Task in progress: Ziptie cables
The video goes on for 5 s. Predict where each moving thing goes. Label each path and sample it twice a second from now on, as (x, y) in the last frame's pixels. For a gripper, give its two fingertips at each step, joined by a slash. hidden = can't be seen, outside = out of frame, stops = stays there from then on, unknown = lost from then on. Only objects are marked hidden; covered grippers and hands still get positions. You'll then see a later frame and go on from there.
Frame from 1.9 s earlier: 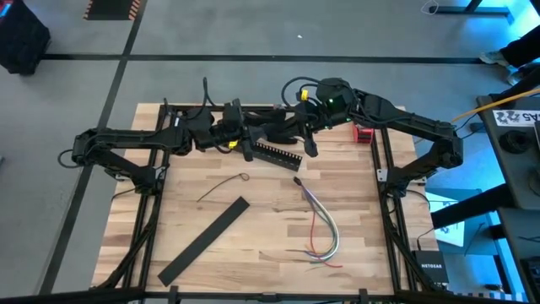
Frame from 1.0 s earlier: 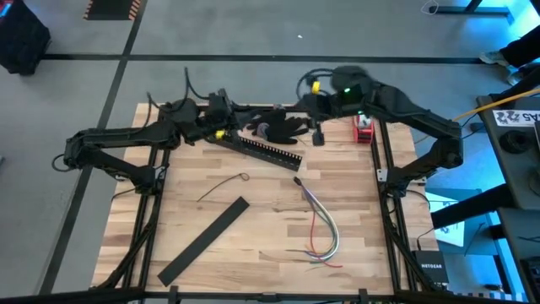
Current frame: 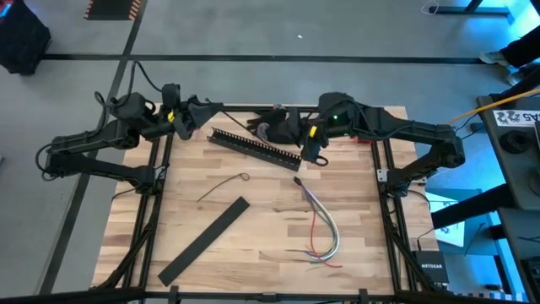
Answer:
black zip tie: (242, 127) (242, 127) (242, 127) (244, 128) (249, 129) (254, 131) stops
robot's left gripper: (223, 106)/(223, 106) (223, 105)/(223, 105) (223, 106)/(223, 106) (226, 105)/(226, 105) (253, 113)/(253, 113) (261, 116)/(261, 116) stops
robot's right gripper: (272, 141)/(269, 137) (267, 153)/(264, 150) (267, 163)/(263, 160) (266, 156)/(266, 155) (253, 147)/(253, 147) (250, 149)/(250, 149) (250, 145)/(250, 145) (250, 146)/(250, 146) (250, 145)/(250, 145) (250, 142)/(250, 142) (248, 141)/(248, 141)

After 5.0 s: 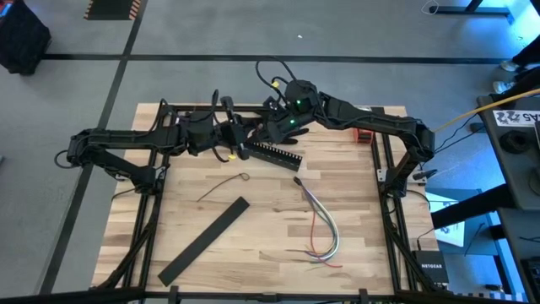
black zip tie: (256, 129) (255, 128) (254, 129) (255, 129) (250, 129) (241, 128) (224, 128) (219, 133) stops
robot's left gripper: (262, 120)/(262, 120) (264, 123)/(264, 123) (264, 123)/(264, 123) (261, 119)/(261, 119) (246, 110)/(246, 110) (225, 106)/(225, 106) (201, 106)/(201, 106) (194, 108)/(194, 108) stops
robot's right gripper: (248, 141)/(248, 141) (245, 138)/(245, 138) (242, 134)/(242, 134) (244, 139)/(244, 139) (260, 148)/(260, 148) (262, 127)/(261, 122) (258, 143)/(252, 136) (245, 140)/(241, 135) (241, 154)/(236, 149) (239, 149)/(235, 142) (272, 147)/(267, 140)

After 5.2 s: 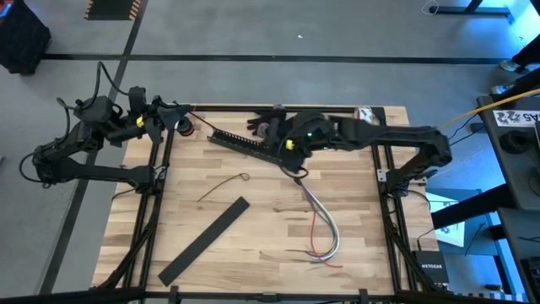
black zip tie: (219, 132) (221, 134) (221, 134) (221, 133) (222, 134) (224, 134) (232, 132) (250, 133) (256, 138) (260, 142) (260, 142)
robot's left gripper: (195, 108)/(195, 108) (198, 110)/(198, 110) (198, 110)/(198, 110) (198, 110)/(198, 110) (198, 110)/(198, 110) (198, 110)/(198, 110) (221, 111)/(221, 111) (250, 119)/(250, 119) (264, 127)/(264, 127) (265, 132)/(265, 132) (267, 133)/(267, 133)
robot's right gripper: (264, 151)/(259, 146) (248, 157)/(244, 154) (245, 158)/(240, 156) (248, 145)/(243, 142) (244, 156)/(240, 152) (243, 159)/(240, 157) (243, 149)/(243, 149) (248, 147)/(248, 147) (254, 156)/(254, 156) (258, 159)/(258, 159) (258, 159)/(258, 159)

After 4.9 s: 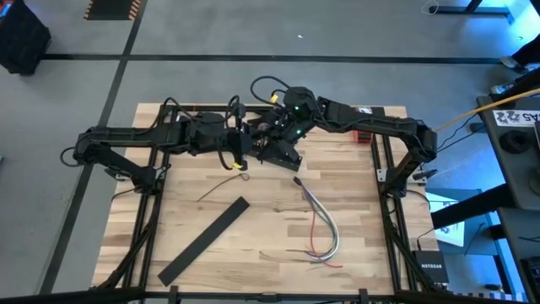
robot's right gripper: (258, 159)/(258, 159) (258, 159)/(258, 159) (258, 160)/(258, 160) (258, 160)/(258, 160) (258, 160)/(258, 160) (258, 160)/(258, 160) (256, 158)/(256, 158) (256, 154)/(256, 154) (257, 146)/(257, 146) (259, 143)/(259, 143) (260, 145)/(258, 142)

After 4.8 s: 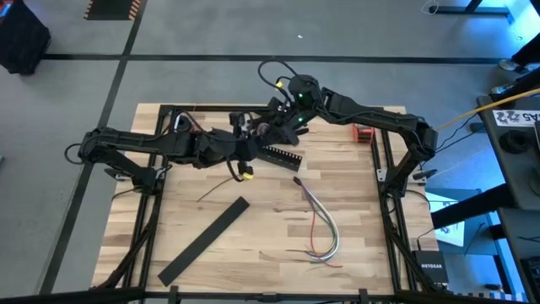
black zip tie: (261, 138) (262, 135) (265, 130) (267, 126) (262, 133) (250, 146) (237, 158) (231, 166) (225, 179) (218, 192) (218, 192)
robot's left gripper: (265, 138)/(265, 138) (264, 135)/(264, 135) (264, 133)/(264, 133) (264, 132)/(264, 132) (264, 131)/(264, 131) (259, 144)/(259, 144) (247, 150)/(247, 150) (225, 175)/(225, 175) (223, 177)/(227, 184) (221, 158)/(224, 167) (226, 160)/(229, 168)
robot's right gripper: (258, 144)/(257, 143) (264, 141)/(262, 136) (269, 129)/(268, 123) (263, 133)/(260, 128) (258, 135)/(258, 134) (271, 105)/(271, 105) (302, 112)/(303, 107) (292, 140)/(293, 134) (278, 133)/(279, 128) (309, 162)/(313, 151) (304, 189)/(309, 179)

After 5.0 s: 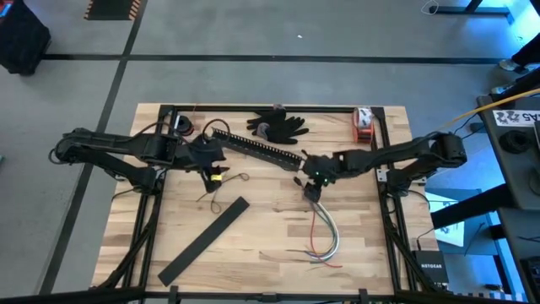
black zip tie: (218, 192) (218, 192) (218, 192) (218, 192) (218, 192) (219, 191) (232, 183) (251, 173) (264, 168) (271, 166) (275, 165)
multicolored cable bundle: (321, 225) (321, 225) (321, 224) (319, 223) (317, 222) (317, 222) (312, 218) (304, 212) (297, 208) stops
robot's left gripper: (226, 160)/(229, 168) (239, 162)/(242, 170) (232, 171)/(236, 178) (213, 191)/(217, 197) (210, 195)/(215, 199) (214, 194)/(216, 195) (230, 190)/(230, 190) (255, 159)/(255, 159) (258, 160)/(258, 160) (269, 161)/(269, 161) (273, 169)/(273, 169)
robot's right gripper: (304, 189)/(309, 179) (303, 193)/(306, 185) (297, 192)/(297, 191) (291, 191)/(291, 191) (291, 187)/(291, 187) (291, 187)/(291, 187) (289, 188)/(289, 187) (273, 180)/(273, 179) (267, 177)/(267, 176) (265, 176)/(265, 176) (268, 183)/(268, 179)

